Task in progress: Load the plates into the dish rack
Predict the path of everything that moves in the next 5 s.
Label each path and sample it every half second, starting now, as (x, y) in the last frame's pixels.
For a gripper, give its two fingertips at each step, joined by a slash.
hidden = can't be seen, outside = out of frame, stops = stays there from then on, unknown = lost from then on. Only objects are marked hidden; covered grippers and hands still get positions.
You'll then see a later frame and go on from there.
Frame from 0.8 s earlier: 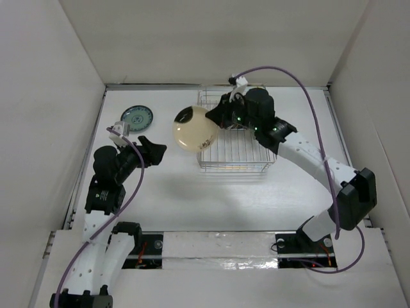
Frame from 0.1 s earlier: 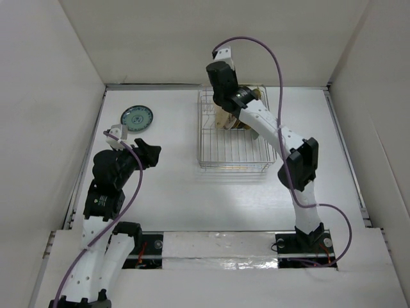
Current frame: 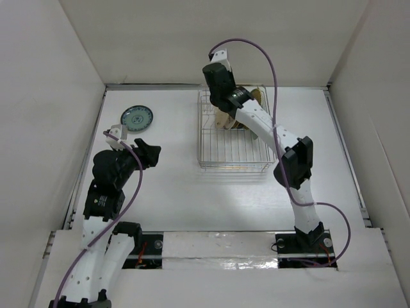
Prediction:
teal patterned plate: (136, 119) (136, 119) (136, 119) (137, 119) (141, 118) (144, 114) (151, 111) (170, 123) (190, 116) (214, 96) (212, 106)
robot's left gripper: (145, 148)/(159, 146) (144, 147)/(158, 146) (150, 139)/(156, 137) (134, 126)/(144, 116) (129, 132)/(135, 125) (131, 127)/(132, 125) (129, 111)/(130, 110) (148, 127)/(149, 126) (149, 137)/(162, 133) (144, 138)/(160, 137) (145, 140)/(161, 139)
robot's right gripper: (231, 82)/(231, 82) (226, 94)/(226, 94) (225, 106)/(229, 105) (222, 131)/(227, 129) (226, 142)/(231, 139) (217, 146)/(225, 143) (189, 132)/(206, 126) (183, 118)/(196, 113) (196, 117)/(196, 117) (232, 83)/(232, 83) (220, 103)/(220, 103)

